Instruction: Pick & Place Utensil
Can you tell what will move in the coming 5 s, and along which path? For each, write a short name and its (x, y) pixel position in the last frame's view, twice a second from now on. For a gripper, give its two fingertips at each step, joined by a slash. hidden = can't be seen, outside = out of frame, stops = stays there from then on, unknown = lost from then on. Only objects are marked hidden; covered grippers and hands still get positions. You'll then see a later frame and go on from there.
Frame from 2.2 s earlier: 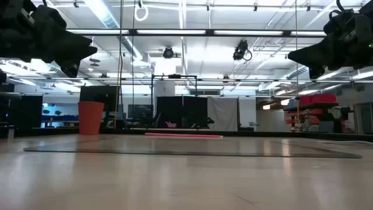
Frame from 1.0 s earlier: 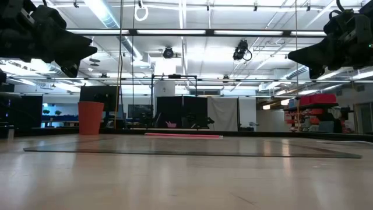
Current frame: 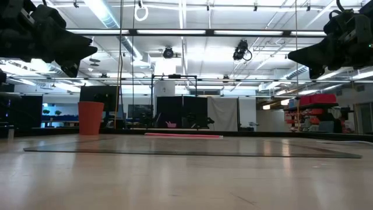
robot's left gripper: (97, 50)/(93, 44) (97, 29)/(93, 21) (90, 6)/outside (42, 6)/outside outside outside outside outside outside (44, 16)/(43, 15) (159, 76)/(158, 76)

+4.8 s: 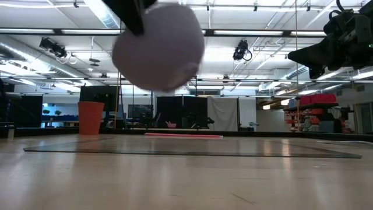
purple bowl: (158, 48) (184, 98) (194, 104) (193, 109) (192, 114) (193, 117) (189, 117) (191, 120) stops
robot's left gripper: (144, 38)/(144, 38) (170, 95)/(170, 95) (182, 97)/(182, 97) (176, 108)/(176, 108) (178, 108)/(178, 108) (184, 108)/(183, 108) (178, 108)/(178, 108) (182, 103)/(179, 104) (155, 10)/outside outside outside
robot's right gripper: (288, 56)/(288, 57) (288, 56)/(288, 57) (288, 56)/(288, 57) (288, 56)/(288, 57) (288, 56)/(288, 57) (288, 56)/(288, 57) (288, 56)/(288, 57) (288, 56)/(288, 57) (288, 56)/(288, 57) (288, 56)/(288, 57) (290, 30)/(289, 32)

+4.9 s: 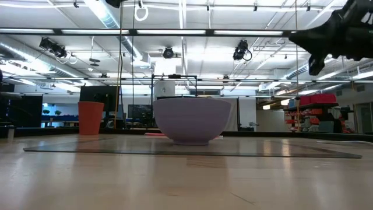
metal spoon: (349, 142) (349, 142) (349, 142) (349, 142) (349, 142) (349, 142) (348, 142) (338, 126) (237, 53) (182, 81) (176, 98)
robot's left gripper: outside (143, 10)/(140, 6) (140, 16)/(137, 12) (139, 19)/(136, 15) (141, 14)/(138, 9) (141, 15)/(138, 11) (141, 15)/(138, 11) (122, 16)/(117, 12) (118, 11)/(114, 5) (117, 13)/(113, 8) (117, 13)/(113, 8)
robot's right gripper: (289, 36)/(289, 38) (286, 29)/(285, 30) (273, 47)/(273, 47) (323, 96)/(325, 96) (340, 130)/(348, 129) (350, 142)/(357, 141) (355, 148)/(358, 148) (321, 124)/(321, 124) (226, 49)/(227, 50) (178, 77)/(178, 77) (171, 96)/(172, 96)

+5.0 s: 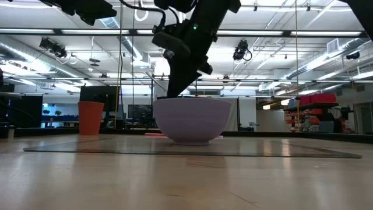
metal spoon: (176, 98) (173, 111) (171, 113) (171, 113) (171, 113) (171, 113) (171, 113) (171, 113) (171, 113) (171, 112) (172, 110)
metal fork: hidden hidden hidden hidden hidden hidden hidden hidden hidden (204, 88) (204, 99)
robot's right gripper: (171, 96)/(172, 96) (165, 106)/(167, 106) (167, 73)/(172, 77) (320, 16)/(303, 29) outside outside outside outside (200, 67)/(201, 68) (196, 86)/(196, 86) (194, 98)/(195, 98)

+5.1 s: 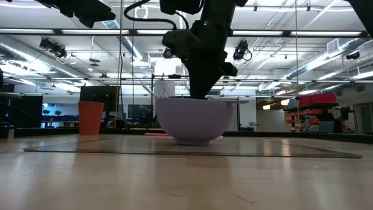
metal fork: (203, 101) (214, 103) (215, 105) stops
robot's left gripper: (116, 17)/(112, 12) (116, 17)/(112, 12) (116, 17)/(112, 12) (116, 17)/(112, 12) (115, 17)/(111, 12) (113, 23)/(109, 18) (104, 52)/(109, 51) (77, 93)/(100, 90) (72, 109)/(97, 109) (75, 118)/(100, 120) (80, 117)/(104, 117)
robot's right gripper: (194, 101)/(195, 102) (204, 105)/(205, 105) (207, 107)/(208, 107) (205, 108)/(209, 110) (194, 90)/(199, 93) (199, 72)/(203, 73) (188, 73)/(192, 73) (183, 68)/(186, 68) (183, 68)/(186, 68) (182, 68)/(184, 68) (180, 67)/(182, 67)

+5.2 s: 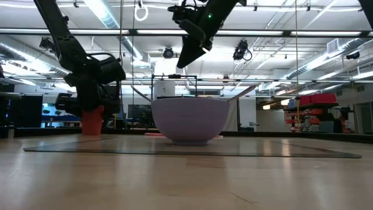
orange cup: (93, 118) (122, 96) (178, 79) (233, 79) (254, 97) (257, 106) (256, 112) (254, 117) stops
robot's left gripper: (84, 116)/(104, 118) (118, 97)/(133, 95) (174, 72)/(187, 67) (228, 79)/(242, 74) (252, 98)/(268, 93) (252, 107)/(268, 104) (251, 115)/(267, 114) (242, 125)/(261, 123) (235, 122)/(253, 122) (239, 122)/(255, 117) (224, 114)/(237, 109)
robot's right gripper: (179, 66)/(181, 66) (196, 66)/(198, 66) (240, 50)/(241, 52) (269, 32)/(269, 34) (276, 26)/(277, 29) stops

